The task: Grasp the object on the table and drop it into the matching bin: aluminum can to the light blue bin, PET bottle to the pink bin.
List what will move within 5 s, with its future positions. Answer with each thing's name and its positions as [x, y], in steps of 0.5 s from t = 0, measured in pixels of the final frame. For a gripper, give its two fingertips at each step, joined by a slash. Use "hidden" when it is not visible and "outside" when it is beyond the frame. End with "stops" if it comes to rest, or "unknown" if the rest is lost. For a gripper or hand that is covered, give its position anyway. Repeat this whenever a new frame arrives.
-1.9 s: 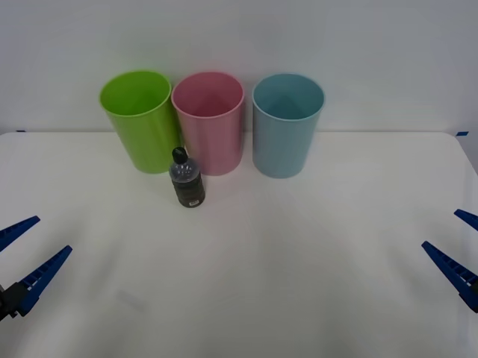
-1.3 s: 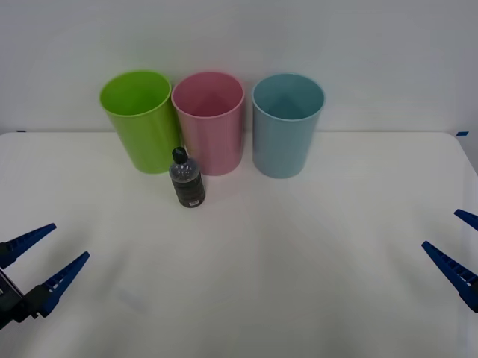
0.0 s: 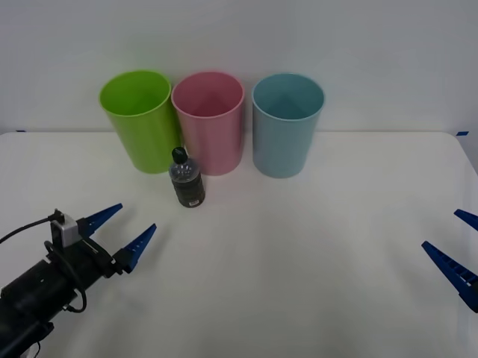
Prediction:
plastic bottle with black cap and dark label: [187, 180] [187, 180] [187, 180] [187, 180] [187, 180] [187, 180] [189, 181] [171, 181] [143, 176] [128, 157] [125, 120]
robot's left gripper: [154, 222]/[122, 204] [175, 211]/[141, 194] [189, 200]/[156, 184] [198, 189]/[165, 174] [209, 182]/[175, 168] [211, 179]/[178, 165] [198, 174]/[189, 170] [181, 172]/[174, 169] [154, 169]/[146, 165] [139, 147]/[132, 145] [141, 109]/[134, 107]

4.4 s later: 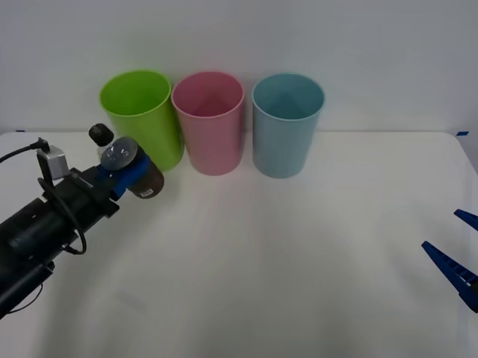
plastic bottle with black cap and dark label: [129, 164] [124, 128] [136, 89] [151, 51] [174, 43] [186, 40] [199, 67] [210, 106] [208, 122] hidden hidden
robot's left gripper: [142, 153]/[135, 151] [137, 119]/[130, 117] [158, 66]/[151, 65] [162, 37]/[155, 38] [185, 31]/[177, 32] [200, 27]/[192, 27] [206, 26]/[188, 27] [209, 23]/[175, 27] [184, 37]/[155, 41] [165, 64]/[141, 63] [149, 111]/[128, 99]

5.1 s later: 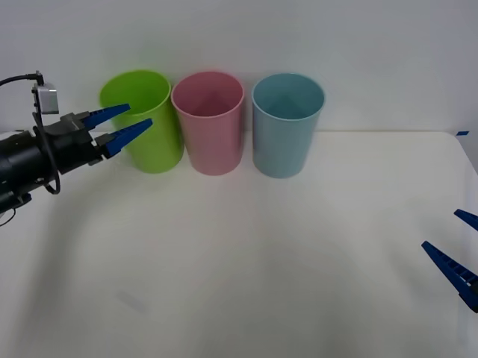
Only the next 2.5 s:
robot's left gripper: [147, 119]/[127, 105] [133, 171]/[114, 143] [113, 209]/[94, 174] [93, 233]/[72, 195] [71, 249]/[49, 212] [65, 258]/[42, 222]

